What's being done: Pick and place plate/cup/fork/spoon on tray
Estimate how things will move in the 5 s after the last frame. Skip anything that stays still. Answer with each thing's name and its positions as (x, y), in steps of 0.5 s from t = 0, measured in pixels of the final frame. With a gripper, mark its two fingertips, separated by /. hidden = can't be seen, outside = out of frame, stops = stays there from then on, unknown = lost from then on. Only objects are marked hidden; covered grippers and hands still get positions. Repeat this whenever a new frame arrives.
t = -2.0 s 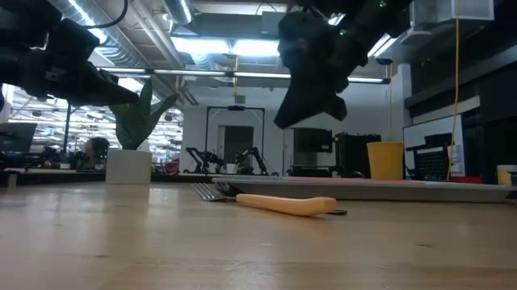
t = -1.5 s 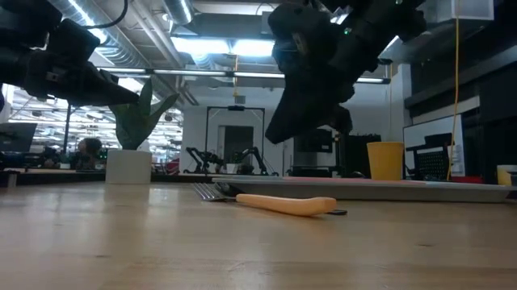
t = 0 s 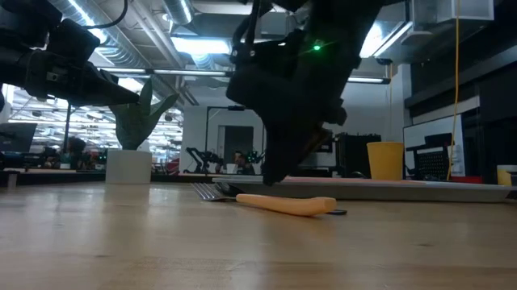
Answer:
fork with orange handle: (267, 201) (267, 201) (268, 201) (259, 201) (247, 156) (244, 134) (256, 155) (257, 177) stops
robot's right gripper: (266, 183)/(274, 179) (251, 183)/(264, 181) (251, 199)/(265, 196) (254, 216)/(261, 214) (237, 191)/(241, 190) (234, 131)/(239, 131) (245, 155)/(251, 156) (246, 176)/(253, 177) (251, 177)/(259, 179) stops

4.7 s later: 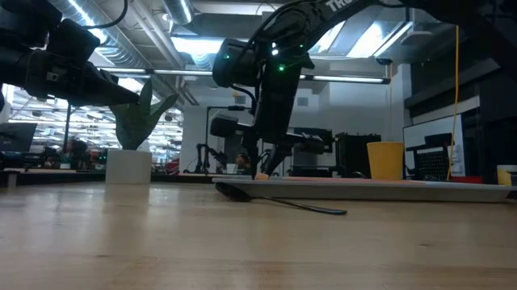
robot's right gripper: (253, 176)/(261, 178) (252, 176)/(260, 178) (253, 176)/(261, 177) (257, 176)/(265, 177) (251, 174)/(260, 176) (250, 174)/(258, 176) (251, 174)/(259, 176) (247, 174)/(265, 178) (242, 165)/(260, 168) (265, 93)/(278, 96) (274, 146)/(293, 150)

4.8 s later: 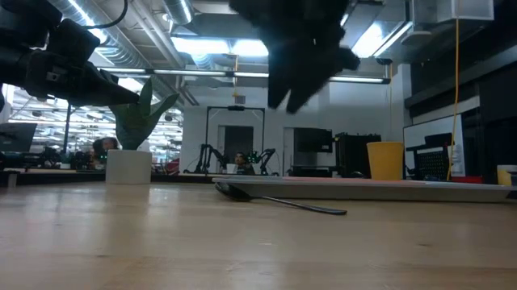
black spoon: (278, 200) (278, 200) (278, 200) (278, 200) (272, 197) (265, 193) (324, 174) (382, 155) (421, 150) (429, 166) (436, 179)
robot's right gripper: (270, 108)/(287, 112) (271, 182)/(290, 185) (259, 180)/(274, 181) (257, 208)/(272, 206) (275, 214)/(276, 213) (254, 195)/(254, 195) (240, 118)/(240, 118) (343, 119)/(343, 119) (429, 150)/(429, 150) (431, 178)/(432, 178) (429, 180)/(429, 180)

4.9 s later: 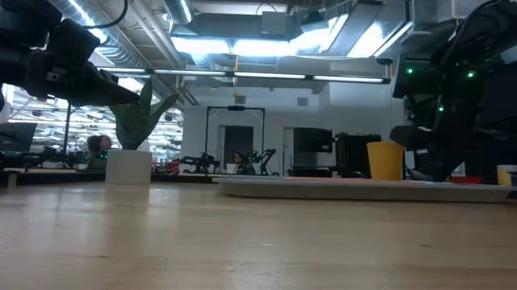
robot's right gripper: (429, 178)/(429, 178) (425, 185)/(428, 185) (428, 190)/(434, 190) (420, 186)/(437, 186) (380, 122)/(392, 127) (349, 106)/(349, 112) (390, 103)/(382, 110) (415, 81)/(401, 89) (420, 62)/(405, 72) stops

